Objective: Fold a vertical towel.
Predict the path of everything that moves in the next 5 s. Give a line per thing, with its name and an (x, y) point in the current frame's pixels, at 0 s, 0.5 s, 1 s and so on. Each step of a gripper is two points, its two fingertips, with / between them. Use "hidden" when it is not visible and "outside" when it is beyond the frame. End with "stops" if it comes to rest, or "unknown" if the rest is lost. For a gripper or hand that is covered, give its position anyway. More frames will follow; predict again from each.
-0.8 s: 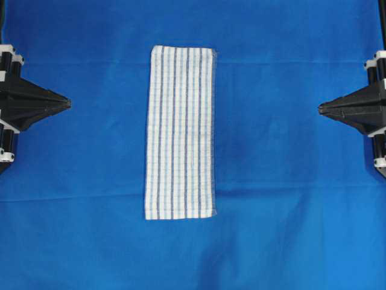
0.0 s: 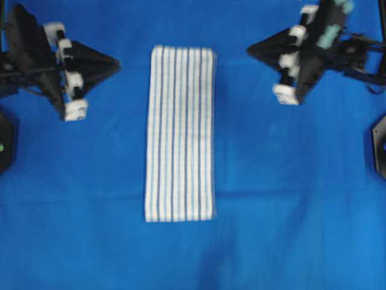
blue-striped white towel: (181, 133) (181, 133) (181, 133) (182, 130) (182, 128) (183, 103) (184, 97) (184, 115) (184, 134) (184, 140) (184, 141)
robot's left gripper: (118, 57)/(122, 70) (134, 34)/(151, 63) (145, 34)/(161, 59) (155, 49)/(158, 53) (154, 45)/(157, 50) (155, 17)/(158, 22) (154, 13)/(157, 18) (153, 61)/(155, 68) (154, 128)/(154, 135) (148, 165)/(148, 172) (148, 172)/(147, 179)
robot's right gripper: (244, 56)/(249, 44) (212, 58)/(226, 28) (208, 61)/(222, 34) (211, 56)/(216, 44) (211, 54)/(217, 42) (212, 30)/(219, 19) (212, 17)/(219, 5) (218, 50)/(223, 36) (217, 126)/(218, 111) (217, 166)/(217, 151) (215, 174)/(215, 159)

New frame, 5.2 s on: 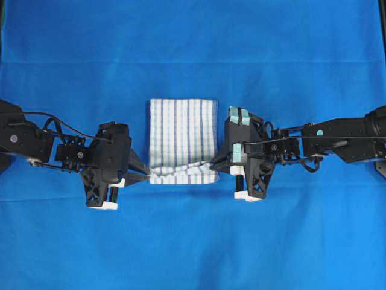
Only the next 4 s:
robot's left gripper: (149, 170)/(148, 180) (148, 162)/(144, 186) (130, 147)/(125, 175) (68, 110)/(63, 141) (50, 114)/(46, 142) stops
robot's right gripper: (212, 174)/(213, 159) (213, 193)/(212, 156) (229, 171)/(226, 128) (310, 136)/(308, 88) (337, 132)/(337, 90) (335, 132)/(335, 91) (333, 133)/(333, 92) stops

